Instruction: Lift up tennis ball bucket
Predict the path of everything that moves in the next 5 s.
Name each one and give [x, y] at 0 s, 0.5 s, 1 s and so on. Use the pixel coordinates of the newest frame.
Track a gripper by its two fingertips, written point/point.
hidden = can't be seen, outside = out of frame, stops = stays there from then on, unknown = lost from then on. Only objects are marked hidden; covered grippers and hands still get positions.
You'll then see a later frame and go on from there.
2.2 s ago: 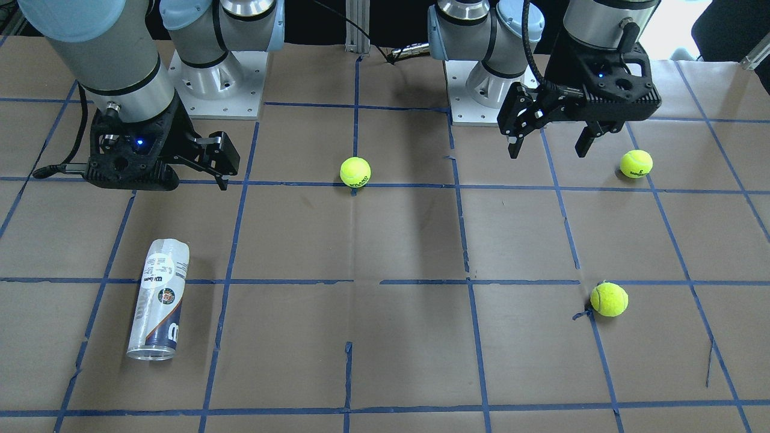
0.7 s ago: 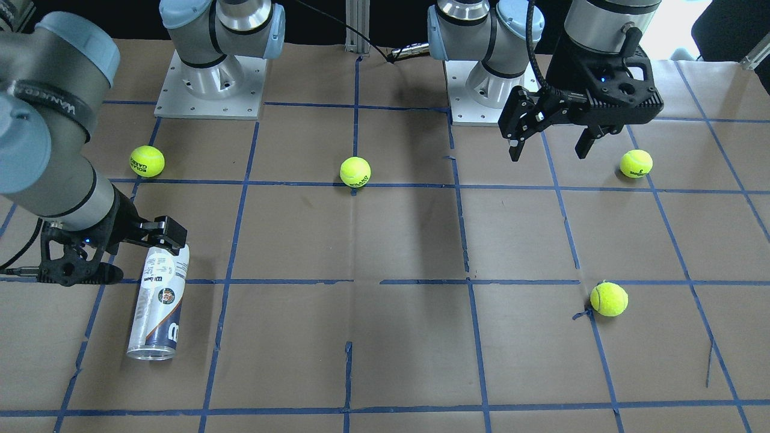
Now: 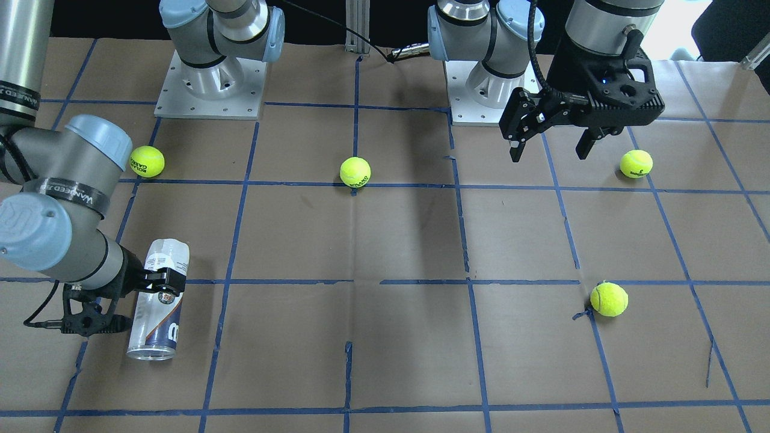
clear tennis ball can with white label: [159, 300] [159, 300] [158, 300] [183, 305] [254, 316] [323, 327] [336, 333] [350, 339] stops
robot's left gripper: [576, 157]/[516, 159] [577, 157]/[516, 159] [577, 156]/[517, 159] [577, 156]/[517, 158] [577, 156]/[517, 158] [578, 155]/[518, 158] [578, 155]/[518, 158] [581, 160]/[520, 161] [565, 226]/[506, 222] [508, 303]/[461, 299] [444, 337]/[407, 332]
robot's right gripper: [176, 292]/[126, 292] [181, 305]/[135, 306] [175, 307]/[143, 308] [182, 310]/[146, 316] [260, 311]/[230, 337] [341, 312]/[329, 344] [361, 319]/[357, 350] [362, 315]/[358, 355] [357, 316]/[349, 363] [268, 322]/[222, 368] [218, 236]/[154, 252]

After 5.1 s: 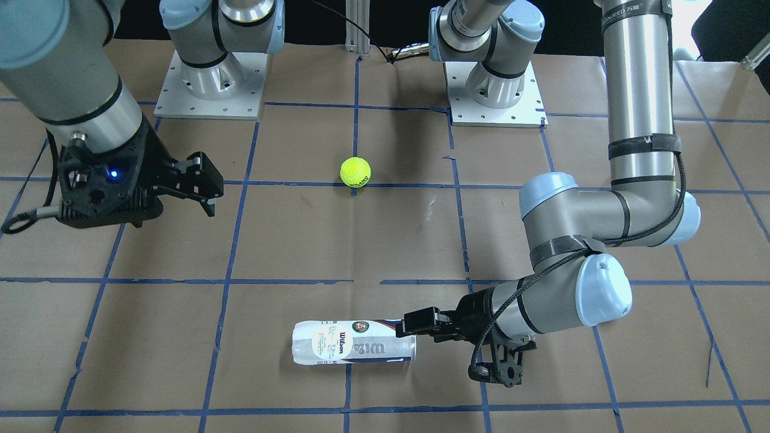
clear tennis ball can with white label: [354, 342] [354, 342] [354, 342] [359, 340] [374, 335] [389, 330] [407, 325] [425, 323] [430, 327] stops
robot's left gripper: [434, 336]/[399, 331] [414, 333]/[383, 328] [413, 340]/[383, 335] [401, 340]/[386, 338] [394, 331]/[392, 331] [393, 317]/[390, 317] [406, 302]/[402, 302] [403, 310]/[400, 309] [411, 310]/[380, 307] [456, 271]/[392, 264] [531, 187]/[466, 179]
robot's right gripper: [212, 218]/[146, 229] [201, 194]/[135, 194] stops

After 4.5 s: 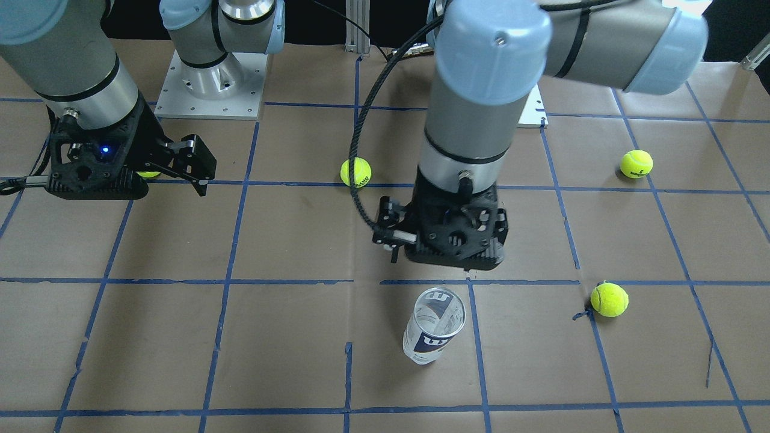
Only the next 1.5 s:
robot's left gripper: [461, 267]/[396, 260] [534, 183]/[469, 175] [545, 167]/[482, 161] [545, 168]/[483, 163]

